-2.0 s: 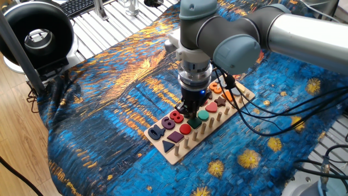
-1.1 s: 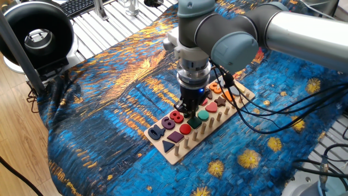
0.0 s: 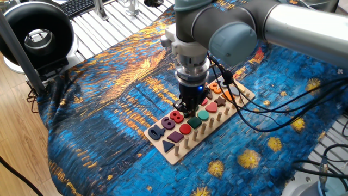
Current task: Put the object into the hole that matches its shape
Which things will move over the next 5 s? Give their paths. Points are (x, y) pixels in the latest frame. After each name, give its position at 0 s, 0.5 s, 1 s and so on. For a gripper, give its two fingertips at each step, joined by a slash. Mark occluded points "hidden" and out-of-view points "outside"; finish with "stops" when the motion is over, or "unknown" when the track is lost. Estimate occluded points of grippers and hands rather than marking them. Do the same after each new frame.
gripper: (192, 115)/(192, 115) (190, 110)/(190, 110) (182, 106)/(182, 106) (187, 106)/(187, 105) (186, 102)/(186, 102) (183, 99)/(183, 98) (183, 98)/(183, 98) (185, 101)/(185, 100) (184, 104)/(184, 103) (185, 103)/(186, 102) (185, 101)/(185, 100)

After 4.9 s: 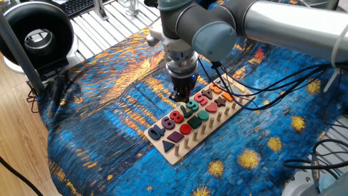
gripper: (186, 102)/(186, 101) (184, 97)/(184, 96) (183, 92)/(183, 91) (177, 88)/(177, 88) (177, 87)/(177, 87) (177, 88)/(177, 88) (177, 91)/(178, 90) (177, 91)/(177, 91) stops

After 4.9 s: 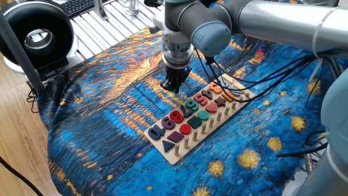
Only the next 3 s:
gripper: (175, 92)/(175, 92) (172, 91)/(172, 91) (173, 90)/(175, 89) (174, 86)/(175, 85) (170, 83)/(171, 82) stops

